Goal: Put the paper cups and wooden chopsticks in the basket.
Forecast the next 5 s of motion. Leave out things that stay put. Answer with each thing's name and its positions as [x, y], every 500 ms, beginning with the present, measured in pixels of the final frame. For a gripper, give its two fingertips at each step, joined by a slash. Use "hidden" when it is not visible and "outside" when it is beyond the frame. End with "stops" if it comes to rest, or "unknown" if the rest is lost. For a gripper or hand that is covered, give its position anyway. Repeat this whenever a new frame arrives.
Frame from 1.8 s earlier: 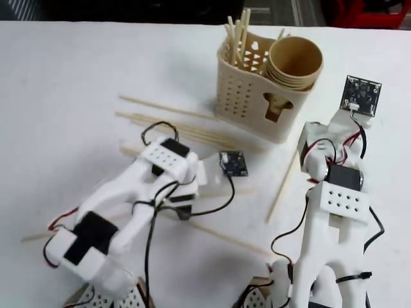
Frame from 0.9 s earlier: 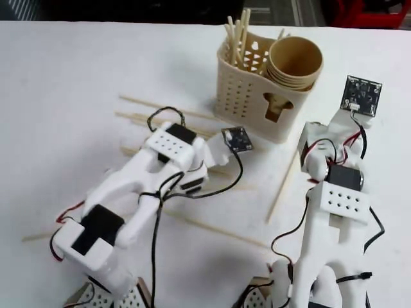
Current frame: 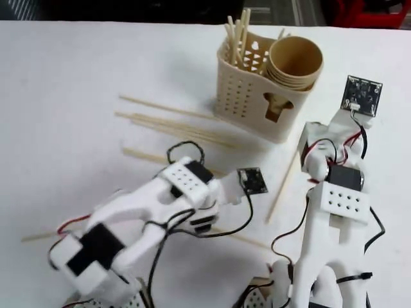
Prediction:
wooden chopstick: [215, 230] [211, 217] [204, 209] [194, 205] [184, 201] [189, 195] [194, 189] [190, 170] [186, 152] [213, 117] [241, 82]
wooden chopstick: [200, 190] [200, 190] [200, 190] [200, 190] [199, 189] [198, 187] [196, 185] [191, 167] [187, 149] [213, 115] [240, 81]
wooden chopstick: [286, 176] [287, 164] [288, 158] stops
left gripper: [198, 234]/[187, 209] [197, 225]/[188, 206] [193, 216]/[186, 201] [189, 208]/[182, 194] [184, 200]/[178, 187] [194, 198]/[187, 185] [205, 196]/[198, 181] [196, 178]/[189, 165] [187, 160]/[181, 148] [216, 120]/[209, 111] [246, 80]/[238, 74]

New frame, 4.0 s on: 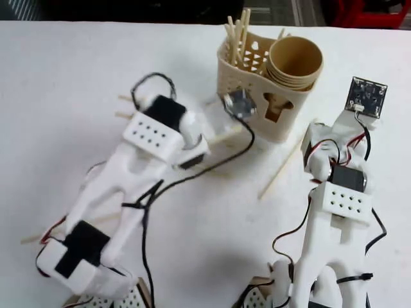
wooden chopstick: [186, 152] [213, 117] [241, 82] [264, 56] [265, 62] stops
wooden chopstick: [187, 149] [213, 115] [240, 81] [261, 55] [261, 60] [263, 65] stops
left gripper: [187, 160]/[181, 148] [216, 120]/[209, 111] [246, 80]/[238, 74] [270, 48]/[258, 44] [269, 43]/[247, 37] [201, 51]/[172, 38] [142, 51]/[102, 43] [109, 74]/[70, 72] [93, 121]/[62, 121] [80, 159]/[55, 162] [81, 166]/[57, 168]
right gripper: [305, 161]/[320, 162] [305, 161]/[320, 162] [305, 161]/[320, 162] [305, 161]/[320, 162] [305, 161]/[320, 162] [305, 161]/[320, 162] [302, 160]/[317, 161] [293, 159]/[308, 159] [280, 158]/[295, 156] [257, 159]/[272, 155] [196, 166]/[208, 157]

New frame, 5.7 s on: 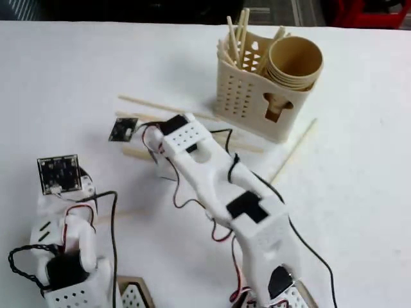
wooden chopstick: [175, 164] [175, 164] [178, 174] [201, 163] [157, 183] [143, 204] [142, 208] stops
wooden chopstick: [177, 162] [177, 162] [182, 173] [194, 155] [179, 144] [202, 114] [209, 107] stops
wooden chopstick: [168, 126] [168, 126] [168, 126] [168, 126] [168, 126] [168, 126] [168, 126] [168, 126] [167, 130] [165, 140] [162, 154]
wooden chopstick: [182, 135] [182, 135] [182, 135] [182, 135] [182, 135] [182, 135] [182, 135] [182, 135] [183, 138] [183, 145] [183, 156]
wooden chopstick: [186, 128] [186, 128] [186, 128] [186, 128] [186, 128] [186, 128] [186, 128] [186, 128] [185, 131] [185, 140] [184, 153]
wooden chopstick: [213, 139] [213, 139] [213, 139] [213, 139] [213, 139] [213, 139] [213, 139] [213, 139] [212, 143] [210, 152] [208, 163]
right gripper: [158, 169]/[169, 154] [157, 167]/[168, 151] [161, 172]/[166, 162] [174, 153]/[178, 145] [204, 81]/[211, 78] [198, 99]/[209, 91] [186, 117]/[197, 106] [175, 129]/[185, 115] [169, 139]/[178, 124] [170, 146]/[177, 131] [168, 155]/[175, 142]

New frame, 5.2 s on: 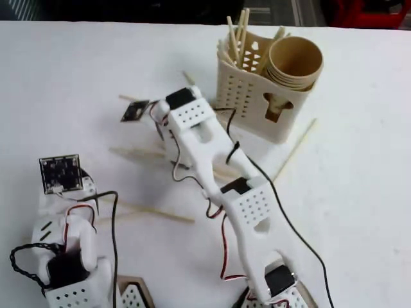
wooden chopstick: [161, 160] [159, 166] [159, 167] [157, 167] [157, 167] [154, 173] stops
wooden chopstick: [182, 162] [181, 169] [181, 170] [181, 170] [182, 168] [177, 175] [177, 175] [176, 174] [174, 174] [173, 160] [167, 132]
wooden chopstick: [184, 159] [182, 166] [182, 167] [182, 167] [183, 165] [177, 173] [177, 172] [180, 171] [177, 172] [175, 158] [169, 129]
wooden chopstick: [207, 167] [205, 176] [205, 177] [205, 177] [206, 175] [203, 182] [203, 182] [202, 182] [201, 184] [201, 173] [206, 168]
right gripper: [167, 160]/[174, 148] [166, 167]/[172, 157] [166, 169]/[172, 158] [165, 168]/[172, 157] [168, 165]/[175, 153] [162, 173]/[168, 162] [162, 173]/[170, 162] [162, 174]/[168, 162] [161, 172]/[166, 164] [161, 159]/[166, 151] [158, 130]/[163, 123]

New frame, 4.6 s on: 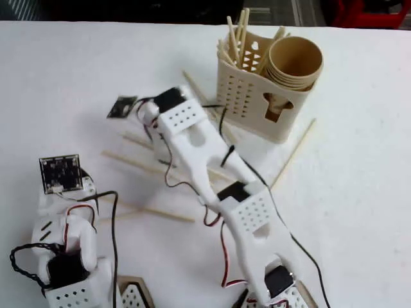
wooden chopstick: [173, 157] [168, 131] [197, 175] [197, 176] [197, 177] [196, 178] [196, 178] [196, 178] [196, 179] [192, 179] [187, 179]
wooden chopstick: [175, 155] [168, 122] [158, 76] [191, 73] [223, 70] [237, 72] [238, 76] stops
wooden chopstick: [201, 170] [205, 166] [182, 151] [202, 177] [222, 203] [231, 214] [231, 214] [231, 214] [227, 213] [223, 210] [219, 207]
right gripper: [161, 155]/[166, 148] [158, 123]/[163, 117] [158, 82]/[165, 77] [190, 70]/[200, 66] [222, 58]/[234, 55] [229, 65]/[242, 61] [219, 85]/[233, 79] [184, 159]/[197, 148] [178, 186]/[190, 169] [178, 185]/[186, 171] [177, 180]/[182, 171]

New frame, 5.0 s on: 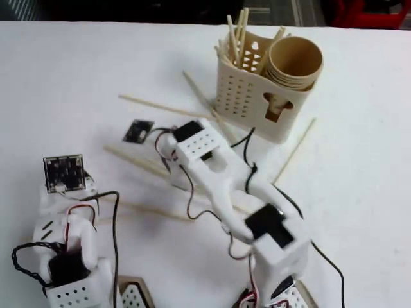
wooden chopstick: [187, 179] [191, 141] [208, 76] [246, 30] [263, 37] [250, 48] [246, 51] stops
wooden chopstick: [219, 207] [221, 171] [228, 106] [255, 54] [267, 50] [263, 60] [263, 63] stops
left gripper: [83, 169]/[62, 171] [83, 169]/[62, 171] [83, 169]/[62, 171] [83, 169]/[62, 171] [83, 169]/[62, 171] [83, 169]/[62, 171] [83, 169]/[63, 171] [83, 169]/[63, 171] [85, 171]/[64, 170] [99, 179]/[81, 170] [114, 201]/[97, 180]
right gripper: [177, 180]/[182, 171] [180, 137]/[187, 131] [197, 66]/[205, 63] [239, 21]/[248, 19] [262, 27]/[271, 25] [253, 34]/[272, 31] [238, 70]/[256, 66] [221, 115]/[237, 110] [216, 150]/[231, 144] [234, 162]/[249, 157] [251, 161]/[267, 158]

